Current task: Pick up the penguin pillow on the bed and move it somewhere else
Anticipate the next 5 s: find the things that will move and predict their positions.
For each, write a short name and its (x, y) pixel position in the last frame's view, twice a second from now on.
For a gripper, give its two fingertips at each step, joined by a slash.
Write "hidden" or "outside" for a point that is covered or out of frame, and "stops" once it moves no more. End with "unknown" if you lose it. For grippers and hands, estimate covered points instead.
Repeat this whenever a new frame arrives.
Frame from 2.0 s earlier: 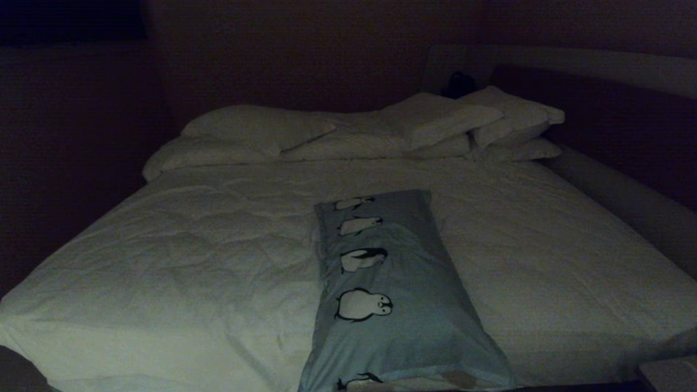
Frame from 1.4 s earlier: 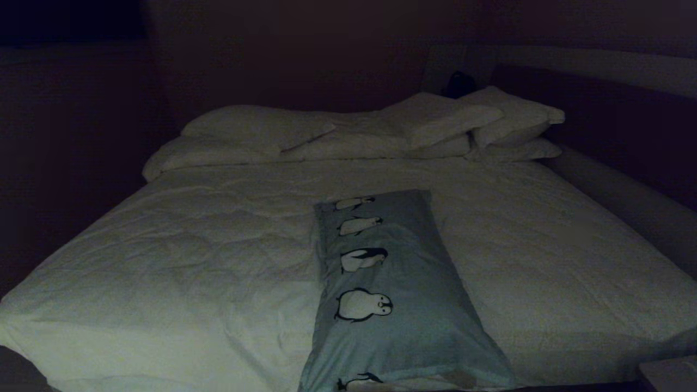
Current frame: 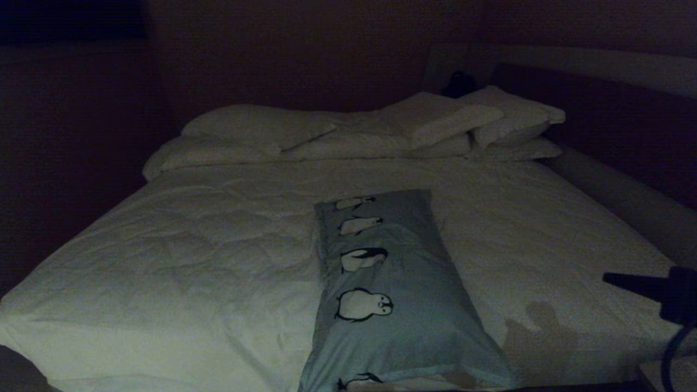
robot's right gripper: (593, 273)/(594, 274) (544, 225)/(544, 225) (511, 228)/(511, 228) (491, 251)/(491, 251) (458, 255)/(473, 256) (446, 250)/(468, 253) (437, 252)/(461, 257) (431, 253)/(457, 258) (429, 253)/(455, 258) (419, 260)/(446, 264) (395, 278)/(424, 277)

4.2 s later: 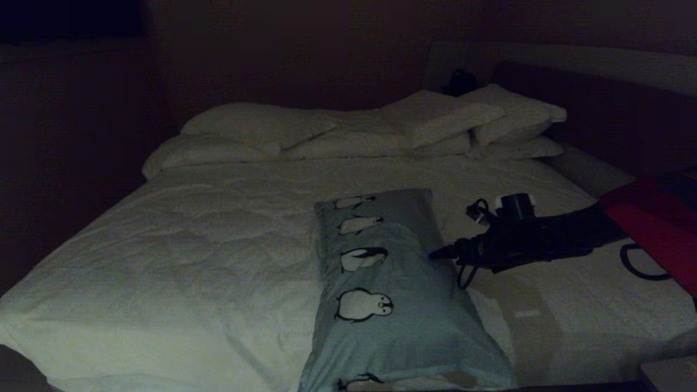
blue penguin pillow: (392, 292) (389, 294) (386, 297) (386, 298) (391, 290) (409, 279) (455, 264) (502, 245) (523, 230) (520, 233) (524, 237)
robot's right gripper: (427, 255)/(453, 259) (409, 266)/(437, 268) (391, 282)/(420, 281) (393, 283)/(413, 283) (406, 267)/(406, 267) (418, 240)/(418, 241) (448, 205)/(448, 205) (491, 175)/(491, 175) (517, 162)/(517, 162) (515, 163)/(515, 163) (514, 167)/(514, 167)

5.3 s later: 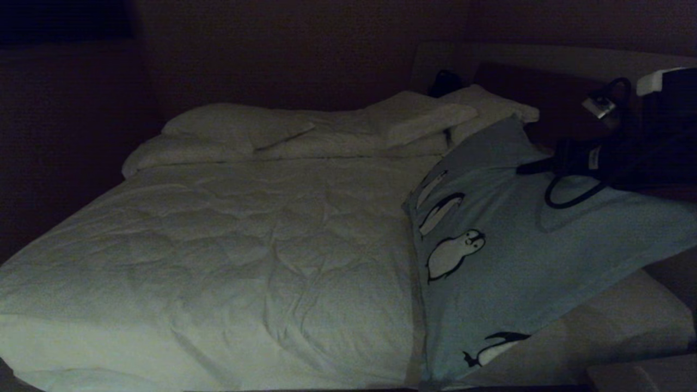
blue penguin pillow: (527, 238) (540, 244) (551, 249) (554, 242) (558, 222) (577, 219) (589, 248) (589, 248) (583, 238) (578, 228) (570, 223)
robot's right gripper: (515, 167)/(515, 167) (533, 172)/(533, 172) (556, 179)/(556, 179) (558, 175)/(558, 175) (565, 150)/(565, 150) (586, 166)/(586, 166) (599, 194)/(599, 194) (596, 185)/(596, 185) (606, 157)/(606, 156) (600, 159)/(600, 159) (585, 172)/(585, 172)

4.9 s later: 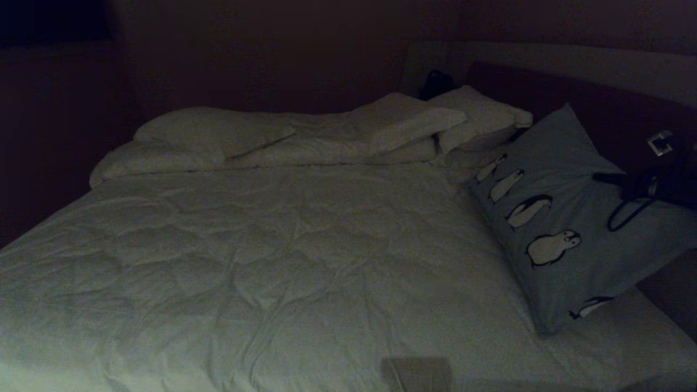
blue penguin pillow: (574, 221) (561, 227) (561, 232) (582, 236) (574, 243) stops
robot's right gripper: (589, 169)/(589, 169) (574, 178)/(574, 178) (564, 183)/(574, 179) (597, 158)/(619, 149) (626, 116)/(652, 113) (637, 86)/(652, 98) (637, 88)/(637, 88) (601, 140)/(601, 140) (621, 209)/(622, 209) (498, 222)/(498, 222) outside

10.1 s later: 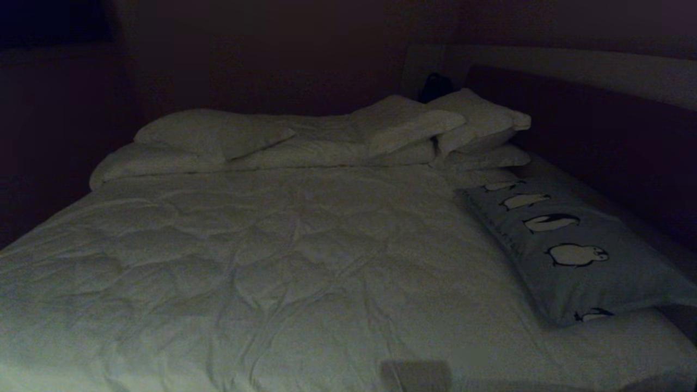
robot's right gripper: outside outside outside outside outside outside outside outside (674, 107)/(674, 107) (647, 153)/(647, 153) (624, 192)/(627, 193)

